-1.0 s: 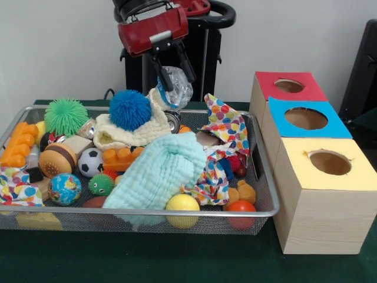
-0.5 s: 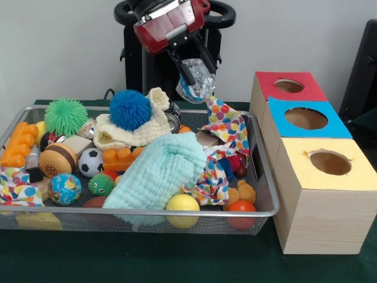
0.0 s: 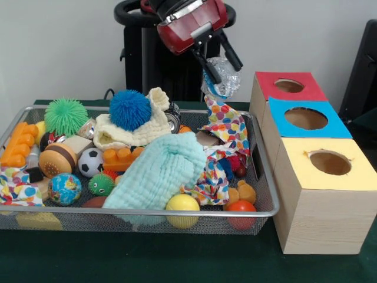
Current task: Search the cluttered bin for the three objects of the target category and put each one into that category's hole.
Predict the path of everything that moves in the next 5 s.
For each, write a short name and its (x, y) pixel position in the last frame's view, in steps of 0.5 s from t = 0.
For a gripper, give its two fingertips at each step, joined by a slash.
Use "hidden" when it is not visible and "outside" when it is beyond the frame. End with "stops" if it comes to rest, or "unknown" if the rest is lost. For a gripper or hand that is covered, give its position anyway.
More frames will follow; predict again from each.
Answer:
crumpled clear plastic bottle with blue label: (221, 78) (249, 77) (271, 85) (275, 102) (272, 114) (280, 115) (289, 114) (293, 112) (295, 107) (297, 104) (304, 103)
gripper: (234, 72)/(223, 80) (260, 70)/(249, 78) (287, 80)/(275, 88) (288, 97)/(275, 105) (282, 112)/(270, 119) (292, 113)/(280, 120) (302, 112)/(290, 119) (308, 111)/(296, 118) (309, 107)/(298, 114) (308, 106)/(297, 113) (317, 104)/(306, 111)

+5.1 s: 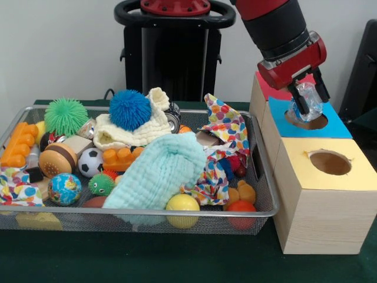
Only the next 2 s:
gripper: (319, 104)/(308, 111) (323, 103)/(312, 110) (323, 103)/(312, 110) (328, 100)/(307, 112) (328, 100)/(307, 112)

